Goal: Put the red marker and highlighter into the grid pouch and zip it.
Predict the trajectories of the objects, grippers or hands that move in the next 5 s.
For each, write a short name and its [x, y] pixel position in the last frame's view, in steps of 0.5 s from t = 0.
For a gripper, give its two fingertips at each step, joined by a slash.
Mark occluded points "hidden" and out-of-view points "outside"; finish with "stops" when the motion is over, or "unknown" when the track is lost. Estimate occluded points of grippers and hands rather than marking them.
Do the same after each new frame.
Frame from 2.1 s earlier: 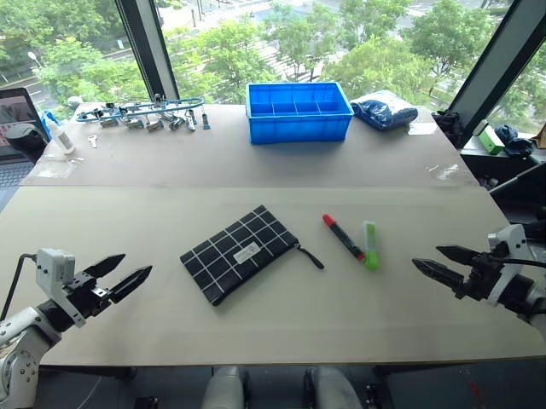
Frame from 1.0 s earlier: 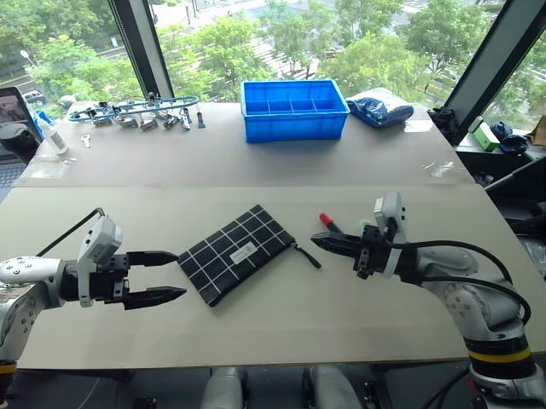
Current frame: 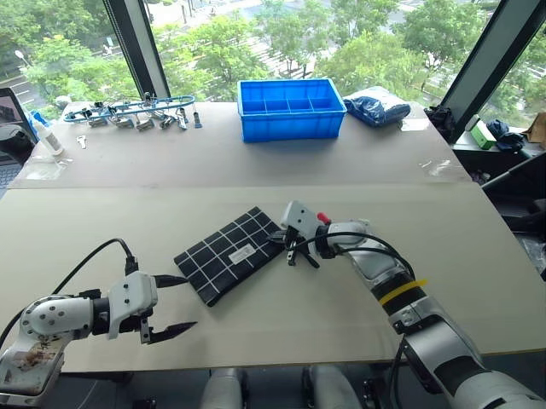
black grid pouch: [238, 254] [239, 253] [239, 253] [240, 252] [241, 250] [242, 242] [243, 229] [249, 225] [252, 222] [256, 225] [259, 230]
left gripper: [189, 280]/[197, 322] [199, 279]/[202, 322] [208, 263]/[211, 305] [219, 255]/[221, 291] [233, 279]/[235, 289] [227, 265]/[230, 269] [217, 234]/[220, 238] [220, 232]/[223, 236] [225, 240]/[227, 244] [230, 246]/[231, 249] [233, 250]/[234, 254]
right gripper: [266, 237]/[266, 239] [266, 237]/[266, 238] [265, 236]/[265, 238] [264, 236]/[264, 238] [264, 235]/[264, 238] [285, 223]/[282, 230] [320, 202]/[311, 217] [327, 209]/[316, 226] [324, 210]/[311, 225] [314, 213]/[304, 225] [307, 221]/[303, 227]

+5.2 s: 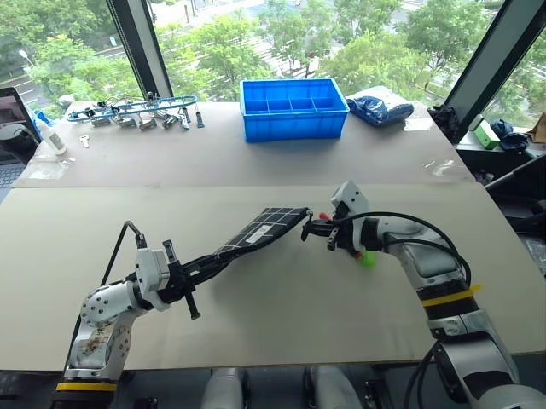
black grid pouch: [260, 232] [266, 237] [270, 241] [275, 245] [279, 249] [267, 233] [265, 233] [269, 241] [273, 246] [272, 243] [269, 236]
left gripper: [234, 252]/[235, 256] [235, 254]/[237, 257] [238, 256]/[239, 259] [240, 257]/[241, 261] [243, 255]/[245, 259] [243, 254]/[245, 258] [242, 258]/[244, 261] [243, 259]/[245, 262] [241, 259]/[243, 262] [238, 258]/[240, 262] [235, 257]/[236, 261]
right gripper: [305, 224]/[303, 228] [307, 238]/[305, 242] [308, 246]/[306, 249] [310, 254]/[308, 257] [294, 262]/[292, 266] [285, 257]/[284, 261] [291, 241]/[289, 244] [285, 252]/[284, 255] [277, 262]/[275, 266] [271, 270]/[270, 273] [289, 246]/[288, 250]

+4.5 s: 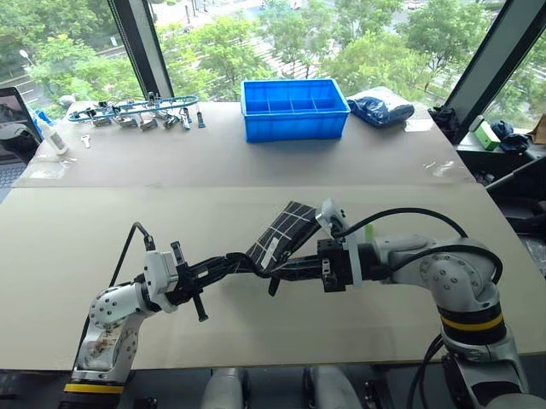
black grid pouch: [272, 243] [269, 236] [266, 253] [268, 244] [260, 240] [255, 225] [253, 226] [268, 229] stops
green highlighter: [369, 245] [369, 245] [369, 245] [369, 245] [369, 245] [369, 245] [369, 245] [369, 245] [369, 245] [370, 242] [365, 213]
left gripper: [238, 258]/[240, 262] [235, 257]/[236, 261] [229, 254]/[231, 257] [225, 245]/[228, 248] [226, 244]/[229, 247] [223, 244]/[225, 247] [224, 246]/[226, 250] [236, 250]/[238, 253] stops
right gripper: [271, 270]/[270, 273] [289, 246]/[288, 250] [263, 262]/[261, 266] [254, 262]/[253, 267] [264, 245]/[262, 250] [328, 211]/[321, 228] [390, 207]/[366, 227] [382, 210]/[366, 234] [373, 211]/[357, 235] [369, 219]/[360, 238] [360, 202]/[355, 216]

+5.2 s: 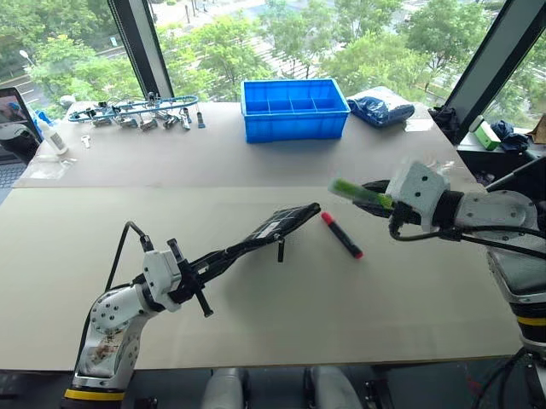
black grid pouch: [270, 229] [269, 233] [265, 233] [264, 234] [266, 240] [268, 245] [269, 239] [269, 233] [270, 231] stops
red-capped marker: [342, 236] [342, 236] [342, 236] [342, 236] [342, 236] [342, 236] [342, 236] [342, 236] [348, 223] [357, 200] [367, 178]
green highlighter: [361, 194] [343, 210] [337, 215] [327, 222] [304, 239] [293, 252] hidden hidden hidden hidden hidden
right gripper: [356, 188]/[352, 201] [342, 201]/[341, 217] [336, 207]/[334, 222] [321, 213]/[320, 229] [292, 226]/[293, 245] [290, 234]/[289, 251] [313, 226]/[306, 241] [335, 218]/[323, 232] [348, 208]/[337, 220] [358, 192]/[351, 202] [368, 176]/[365, 183]

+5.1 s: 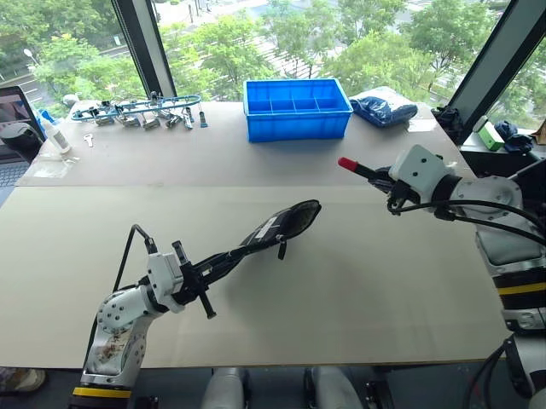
black grid pouch: [272, 228] [274, 229] [272, 229] [273, 230] [274, 239] [276, 241] [281, 234] [279, 229] [277, 227] [279, 231] [281, 236]
red-capped marker: [369, 174] [351, 191] [349, 201] [322, 220] hidden hidden hidden hidden hidden hidden hidden
right gripper: [370, 173]/[368, 180] [354, 185]/[354, 195] [354, 193]/[354, 203] [320, 213]/[322, 223] [288, 230]/[290, 239] [312, 226]/[313, 245] [346, 216]/[343, 248] [294, 239]/[284, 258] [278, 245]/[275, 249] [309, 235]/[303, 244] [340, 226]/[332, 239]

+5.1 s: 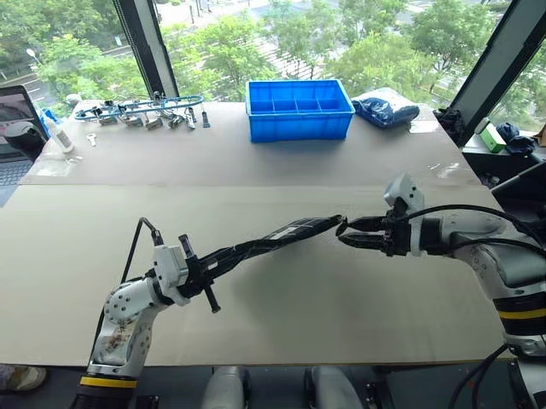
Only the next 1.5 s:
black grid pouch: [282, 237] [277, 242] [270, 249] [264, 252]
left gripper: [246, 248]/[247, 251] [243, 242]/[242, 260] [238, 237]/[234, 273] [218, 239]/[216, 278]
right gripper: [346, 224]/[338, 238] [360, 245]/[352, 261] [377, 260]/[369, 277] [386, 264]/[379, 282]

